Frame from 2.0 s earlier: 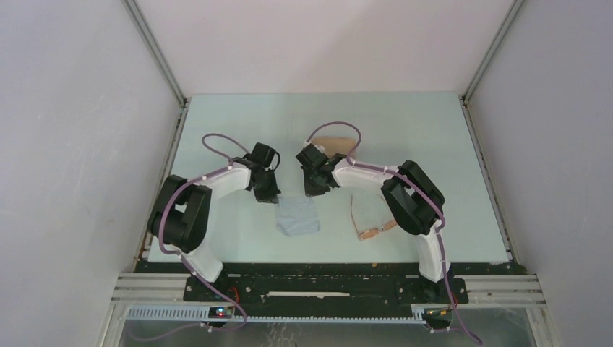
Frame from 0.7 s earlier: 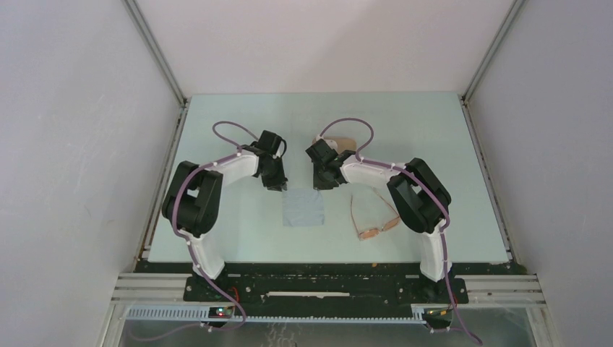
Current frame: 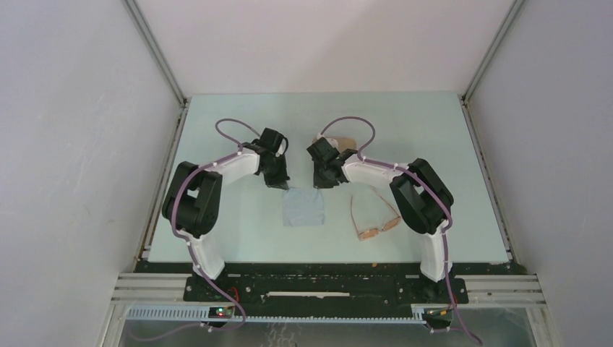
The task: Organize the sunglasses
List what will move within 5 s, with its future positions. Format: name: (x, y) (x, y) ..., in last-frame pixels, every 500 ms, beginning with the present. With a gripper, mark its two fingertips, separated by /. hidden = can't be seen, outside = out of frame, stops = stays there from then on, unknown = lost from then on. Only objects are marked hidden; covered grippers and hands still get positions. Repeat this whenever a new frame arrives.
robot's left gripper: (287, 187)/(287, 187) (282, 182)/(294, 180) (283, 191)/(287, 190) (289, 189)/(289, 189) (288, 183)/(288, 183) (281, 191)/(290, 191) (289, 189)/(290, 189) (291, 187)/(291, 187) (289, 189)/(289, 189) (288, 199)/(288, 199) (287, 206)/(287, 206)
robot's right gripper: (320, 186)/(320, 186) (319, 182)/(319, 182) (319, 182)/(319, 182) (319, 183)/(319, 183) (322, 187)/(322, 187) (321, 186)/(321, 186) (322, 186)/(322, 186) (321, 186)/(321, 186) (320, 185)/(320, 185) (321, 197)/(321, 197) (318, 204)/(318, 204)

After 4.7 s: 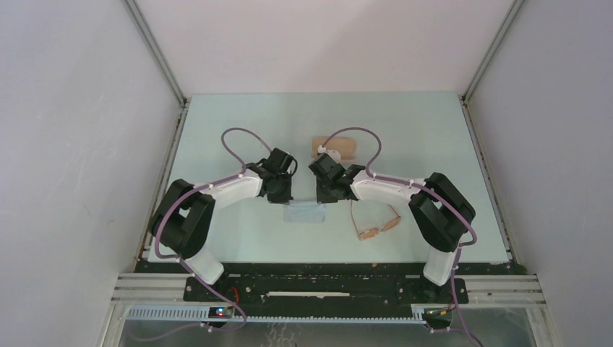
robot's left gripper: (288, 202)/(288, 202) (288, 206)/(288, 206) (290, 209)/(290, 209) (286, 211)/(291, 210) (287, 205)/(291, 205) (300, 204)/(302, 203) (299, 205)/(302, 204) (301, 204)/(303, 204) (301, 204)/(303, 203) (301, 204)/(303, 203) (295, 186)/(299, 185)
robot's right gripper: (321, 200)/(321, 200) (319, 204)/(319, 204) (323, 209)/(323, 209) (324, 211)/(325, 211) (317, 202)/(321, 203) (310, 209)/(315, 210) (308, 216)/(312, 216) (310, 206)/(316, 206) (305, 211)/(309, 211) (302, 227)/(303, 227) (329, 200)/(331, 200)

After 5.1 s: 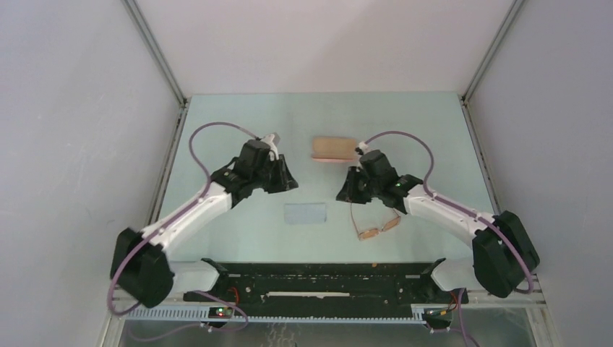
pink glasses case: (334, 150) (334, 150) (334, 150) (327, 152) (315, 160) (306, 168) stops
robot's left gripper: (292, 186)/(297, 185) (272, 206)/(278, 205) (266, 211)/(274, 211) (268, 211)/(276, 211) (272, 211)/(281, 210) (274, 222)/(284, 220) (275, 217)/(286, 214) (279, 215)/(290, 211) (283, 219)/(292, 214) (289, 215)/(293, 213) (290, 215)/(290, 215)
robot's right gripper: (338, 197)/(341, 198) (337, 154)/(348, 160) (338, 152)/(348, 165) (336, 157)/(339, 163) (321, 175)/(322, 176) (314, 176)/(323, 186) (323, 193)/(335, 198) (322, 215)/(332, 218) (323, 211)/(323, 211) stops

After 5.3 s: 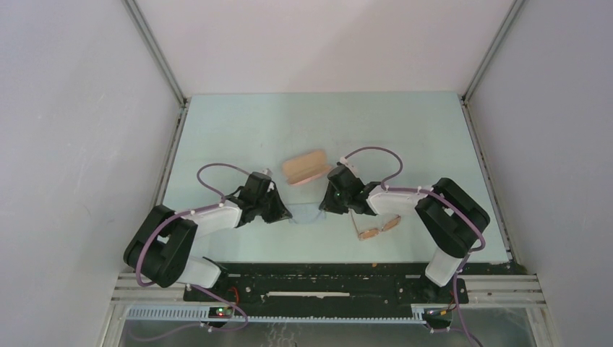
light blue cleaning cloth: (306, 214) (306, 214) (309, 189) (312, 174) (312, 174) (310, 177) stops
robot's left gripper: (290, 215)/(290, 215) (288, 216)/(288, 216) (293, 188)/(293, 188) (297, 179)/(297, 179) (296, 180)/(296, 180) (297, 182)/(297, 182) (296, 186)/(296, 186) (295, 185)/(295, 185) (294, 184)/(299, 182) (289, 182)/(295, 181) (282, 185)/(287, 184)
robot's right gripper: (320, 208)/(324, 209) (323, 210)/(323, 210) (325, 178)/(325, 178) (325, 161)/(325, 161) (325, 164)/(325, 164) (327, 172)/(327, 172) stops

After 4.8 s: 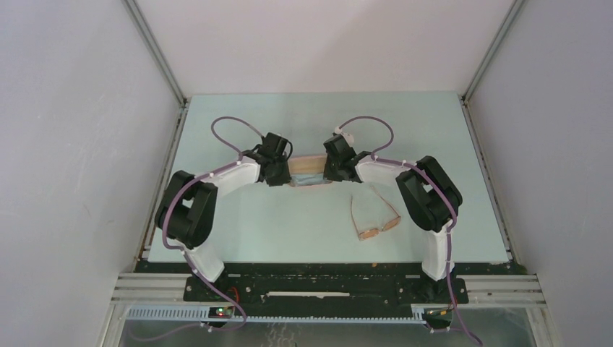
orange sunglasses: (375, 221) (375, 221) (375, 221) (375, 221) (375, 221) (375, 221) (363, 221) (351, 221) stops
robot's left gripper: (283, 183)/(289, 182) (285, 185)/(289, 184) (289, 184)/(289, 184) (290, 184)/(290, 184) (288, 185)/(292, 184) (280, 181)/(289, 178) (295, 185)/(305, 184) (297, 195)/(310, 194) (322, 181)/(336, 183) (330, 189)/(343, 192) (334, 190)/(343, 193)
robot's right gripper: (328, 176)/(328, 176) (327, 176)/(327, 176) (327, 177)/(327, 177) (322, 176)/(334, 178) (359, 178)/(374, 182) (383, 197)/(399, 201) (372, 202)/(378, 202) (352, 188)/(373, 189) (364, 218)/(381, 230) (359, 227)/(367, 233) (360, 228)/(363, 231)

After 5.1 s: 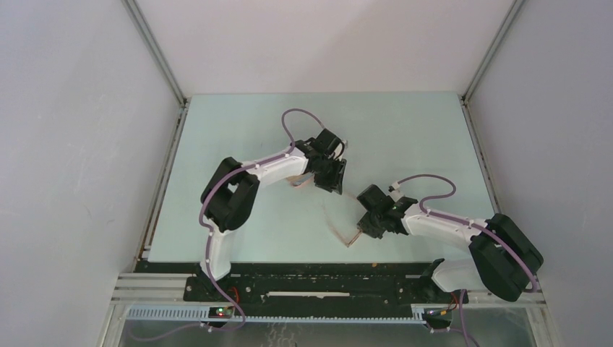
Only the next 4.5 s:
robot's left gripper: (333, 191)/(341, 192) (345, 188)/(354, 190) (347, 187)/(347, 187) (344, 198)/(344, 198) (347, 227)/(347, 227) (344, 210)/(349, 211) (326, 212)/(328, 212) (316, 215)/(316, 215) (324, 213)/(324, 213) (335, 209)/(335, 209)

